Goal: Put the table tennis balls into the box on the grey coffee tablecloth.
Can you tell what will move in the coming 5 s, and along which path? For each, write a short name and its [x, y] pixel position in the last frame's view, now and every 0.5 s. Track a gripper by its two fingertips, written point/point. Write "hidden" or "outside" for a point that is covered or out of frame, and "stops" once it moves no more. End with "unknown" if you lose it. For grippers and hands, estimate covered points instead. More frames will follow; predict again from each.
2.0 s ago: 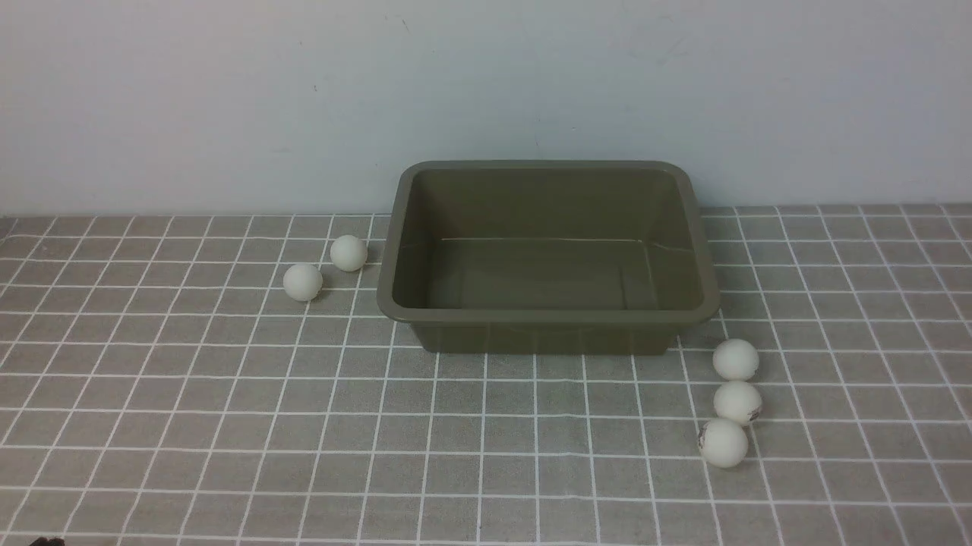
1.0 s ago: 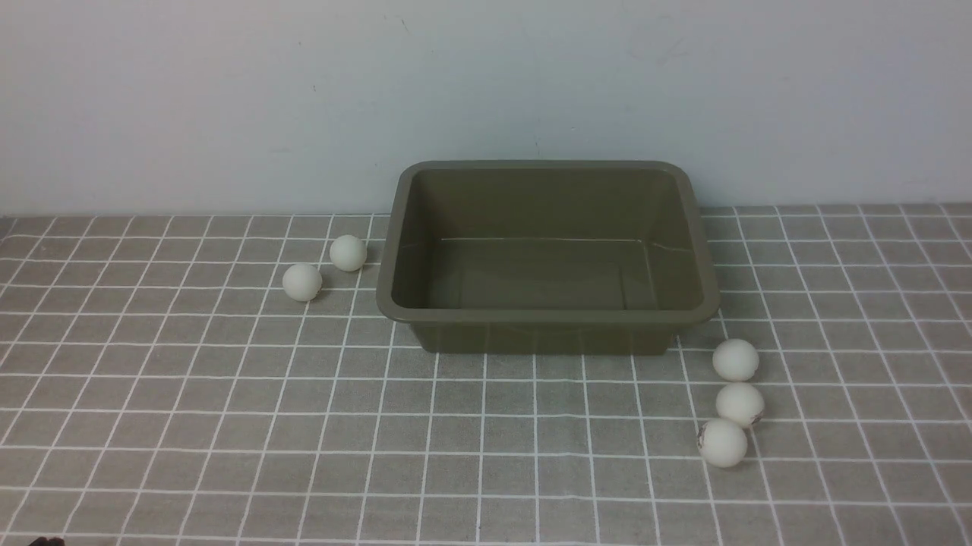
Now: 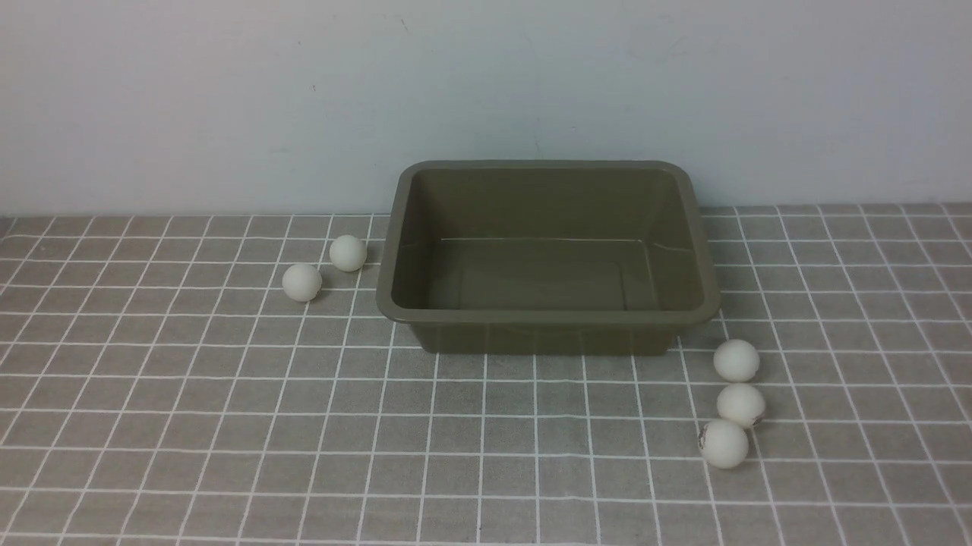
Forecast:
white table tennis ball: [302, 282] [302, 282] [302, 282] [302, 282] [299, 282] [258, 173] [442, 196] [497, 287] [542, 285] [569, 306] [566, 314]
white table tennis ball: [723, 443] [723, 443] [723, 443] [723, 443] [723, 443] [723, 443] [723, 443] [723, 443] [776, 428] [692, 220] [614, 259]
robot's left gripper: outside [31, 309]/[31, 309] [207, 271]/[207, 271] [270, 236]/[297, 240] [280, 277]/[323, 282] [251, 179]/[288, 185] [436, 191]/[471, 203] [372, 161]/[411, 172] [262, 111]/[262, 111] [296, 213]/[330, 217] [321, 245]/[367, 252]
robot's right gripper: outside outside [964, 335]/[965, 335] [961, 336]/[963, 336] [959, 335]/[961, 335] [882, 404]/[884, 404] [740, 433]/[802, 425] [699, 442]/[764, 440] [736, 436]/[783, 433] [655, 207]/[705, 203] [669, 175]/[741, 161]

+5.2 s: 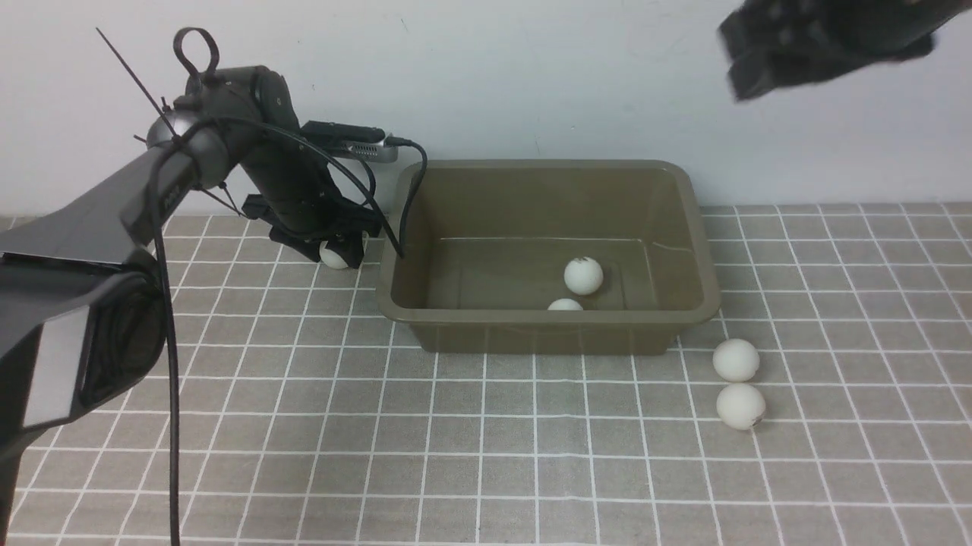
white table tennis ball: [565, 317] [576, 319] [587, 322] [593, 322] [591, 321] [590, 319] [588, 319] [594, 320] stops
white table tennis ball: [337, 250] [402, 260] [467, 269] [513, 279] [531, 291] [549, 303] [550, 302] [557, 302] stops
white table tennis ball: [583, 275] [577, 261] [572, 247] [572, 238] [580, 238] [589, 238] [575, 241] [590, 244] [599, 245] stops
white table tennis ball: [740, 405] [744, 407] [748, 408] [732, 385] [685, 324] [638, 262] [632, 237] [655, 240] [661, 241] [662, 241] [648, 239]
white table tennis ball: hidden hidden hidden hidden hidden hidden hidden [395, 261] [428, 223] [470, 176] [496, 204]
olive green plastic box: [548, 255] [548, 255] [548, 255] [548, 255] [548, 255] [548, 255] [552, 255] [569, 256] stops
robot's left gripper: [324, 253]/[355, 259] [320, 84]/[355, 88] [462, 177]/[503, 195] [382, 97]/[383, 98] [312, 190]/[312, 190] [328, 252]/[357, 254] [365, 254]/[398, 253] [390, 265]/[421, 263] [349, 218]/[378, 221] [450, 134]/[481, 144] [463, 182]/[515, 203]
robot's right gripper: [746, 81]/[810, 68] [832, 351]/[886, 350] [723, 392]/[788, 394] [749, 329]/[795, 331] [649, 212]/[697, 214] [764, 199]/[815, 189] [880, 209]/[881, 209] [881, 209]/[881, 209] [889, 207]/[889, 207] [798, 353]/[808, 355] [721, 354]/[775, 354]

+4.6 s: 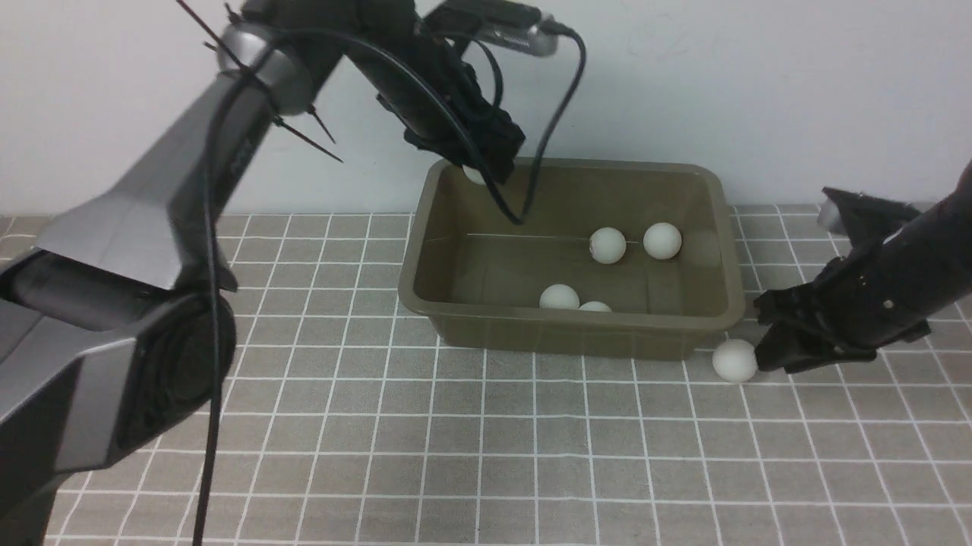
white table tennis ball: [607, 246] [598, 243] [589, 239] stops
white table tennis ball: [662, 241] [644, 238] [627, 235] [620, 234] stops
white table tennis ball: [735, 359] hidden hidden hidden [607, 273] [576, 258] [552, 253] [538, 252] [549, 253] [560, 259] [571, 265]
white table tennis ball: [478, 167] [501, 214] [523, 260] [532, 279] stops
robot's left gripper: [469, 157]/[500, 169] [452, 173]/[501, 191] [405, 27]/[405, 27] outside [122, 200]/[122, 200] [41, 192]/[41, 192] [69, 174]/[69, 174] outside outside outside [31, 543]/[31, 543]
robot's right gripper: [769, 359]/[788, 361] [717, 350]/[772, 347] [719, 368]/[754, 363] [722, 233]/[765, 226] [627, 199]/[687, 194] outside outside outside stops

